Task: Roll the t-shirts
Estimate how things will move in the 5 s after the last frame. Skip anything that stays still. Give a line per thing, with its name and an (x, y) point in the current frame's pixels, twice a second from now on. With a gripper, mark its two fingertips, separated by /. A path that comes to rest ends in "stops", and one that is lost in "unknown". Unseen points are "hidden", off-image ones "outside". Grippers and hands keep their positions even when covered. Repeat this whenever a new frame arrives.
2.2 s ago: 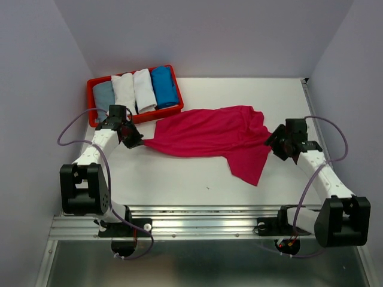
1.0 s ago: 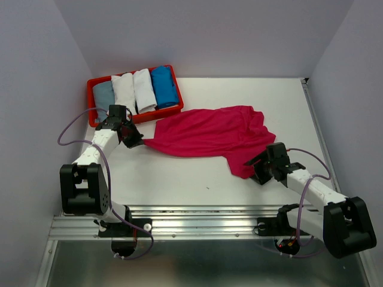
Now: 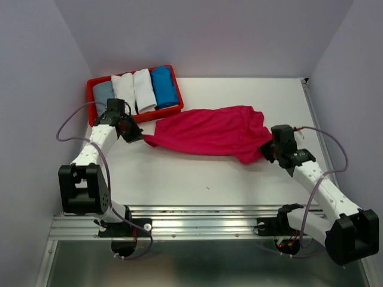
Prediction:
crimson t-shirt: (214, 132) (230, 119) (246, 107) (255, 131) (234, 159) (214, 165) (210, 155) (207, 150) (207, 152) (207, 155) (209, 158)
robot's left gripper: (143, 137)/(143, 137) (140, 92)/(140, 92) (128, 71)/(128, 71) (112, 78)/(112, 78) (139, 111)/(139, 111) (144, 142)/(144, 142) (136, 135)/(136, 135) (135, 133)/(135, 133) (134, 133)/(134, 133) (134, 137)/(134, 137) (134, 142)/(134, 142)
robot's right gripper: (259, 148)/(259, 148) (296, 85)/(296, 85) (356, 53)/(356, 53) outside (348, 78)/(348, 78) (267, 108)/(267, 108) (250, 90)/(250, 90) (242, 85)/(242, 85) (250, 99)/(250, 99) (254, 121)/(254, 121) (258, 132)/(258, 132)

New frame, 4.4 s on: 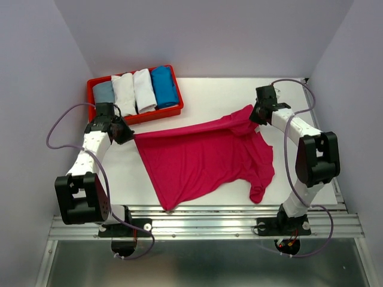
crimson t-shirt: (207, 155) (208, 158) (209, 159) (206, 154) (207, 139) (232, 106) (255, 119) (228, 148) (211, 153) (206, 150) (204, 146)
robot's left gripper: (134, 137)/(134, 137) (134, 142)/(134, 142) (138, 149)/(138, 149) (143, 154)/(143, 154) (132, 107)/(132, 107) (119, 76)/(119, 76) (115, 81)/(115, 81) (140, 124)/(140, 124) (135, 134)/(135, 134) (131, 133)/(131, 133) (129, 133)/(129, 133)
robot's right gripper: (254, 120)/(254, 120) (258, 131)/(258, 131) (261, 140)/(261, 140) (263, 135)/(263, 135) (270, 90)/(270, 90) (357, 58)/(357, 58) outside (310, 81)/(310, 81) (265, 97)/(265, 97) (254, 92)/(254, 92) (244, 90)/(244, 90)

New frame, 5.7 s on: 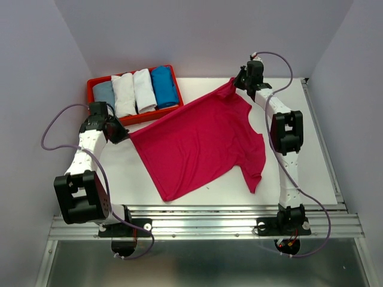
crimson t-shirt: (200, 141) (201, 142) (203, 146) (204, 148) (205, 148) (204, 148) (204, 148) (204, 148) (206, 149) (208, 150) (211, 149)
robot's left gripper: (128, 136)/(128, 136) (128, 136)/(128, 136) (130, 143)/(130, 143) (133, 150)/(133, 150) (137, 151)/(137, 151) (137, 152)/(145, 148) (148, 139)/(150, 137) (156, 148)/(158, 147) (157, 152)/(159, 150) (157, 151)/(159, 150) (155, 146)/(157, 145)
robot's right gripper: (235, 81)/(235, 81) (237, 88)/(237, 88) (245, 99)/(245, 99) (249, 114)/(249, 114) (252, 119)/(254, 120) (252, 115)/(261, 120) (247, 102)/(251, 103) (244, 104)/(246, 106) (254, 110)/(256, 111) (260, 112)/(263, 114) (266, 108)/(276, 114)

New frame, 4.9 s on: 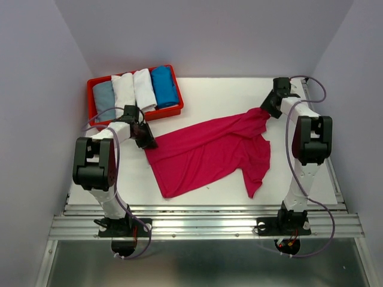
crimson t-shirt: (211, 149) (211, 149) (211, 149) (211, 149) (212, 149) (219, 148) stops
robot's left gripper: (156, 147)/(158, 146) (158, 143)/(160, 142) (152, 170)/(160, 166) (157, 176)/(164, 173) (161, 173)/(161, 173) (159, 166)/(159, 166) (161, 162)/(161, 162) (157, 156)/(162, 154) (159, 153)/(164, 151) stops
robot's right gripper: (264, 110)/(272, 115) (267, 125)/(274, 130) (264, 144)/(271, 149) (263, 145)/(271, 151) (271, 147)/(271, 147) (281, 147)/(281, 147) (278, 142)/(288, 147) (276, 136)/(285, 141) (256, 134)/(263, 139) (255, 135)/(257, 136) (257, 128)/(257, 128)

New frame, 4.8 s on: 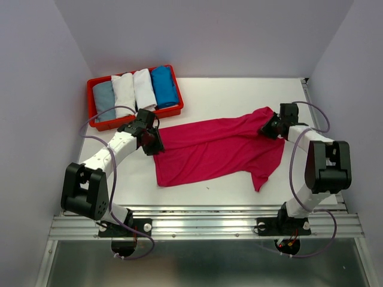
robot's left gripper: (159, 153)/(164, 151) (160, 153)/(164, 151) (160, 154)/(165, 153) (165, 147)/(169, 145) (168, 151)/(172, 149) (168, 150)/(172, 149) (168, 155)/(172, 154) (168, 154)/(172, 153) (167, 151)/(171, 150) (169, 141)/(173, 140) (172, 141)/(175, 140)
robot's right gripper: (257, 131)/(257, 131) (254, 135)/(254, 135) (252, 147)/(257, 152) (275, 130)/(279, 133) (274, 122)/(278, 126) (273, 119)/(273, 119) (272, 107)/(272, 107) (275, 108)/(277, 111) (275, 122)/(281, 127) (280, 127)/(289, 133) (284, 136)/(286, 137)

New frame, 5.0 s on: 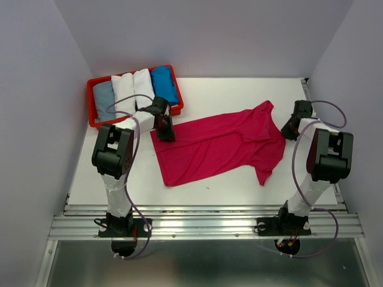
robot's left gripper: (172, 141)/(175, 140) (172, 141)/(176, 140) (173, 141)/(176, 140) (173, 142)/(177, 141) (173, 142)/(176, 141) (171, 145)/(174, 144) (180, 161)/(184, 160) (180, 163)/(183, 162) (173, 158)/(176, 157) stops
robot's right gripper: (284, 136)/(286, 137) (292, 145)/(292, 145) (289, 135)/(295, 140) (268, 138)/(274, 142) (274, 141)/(280, 145) (276, 153)/(281, 158) (277, 157)/(281, 161) (279, 149)/(284, 153) (282, 142)/(288, 145) (258, 159)/(264, 163) (247, 166)/(253, 170)

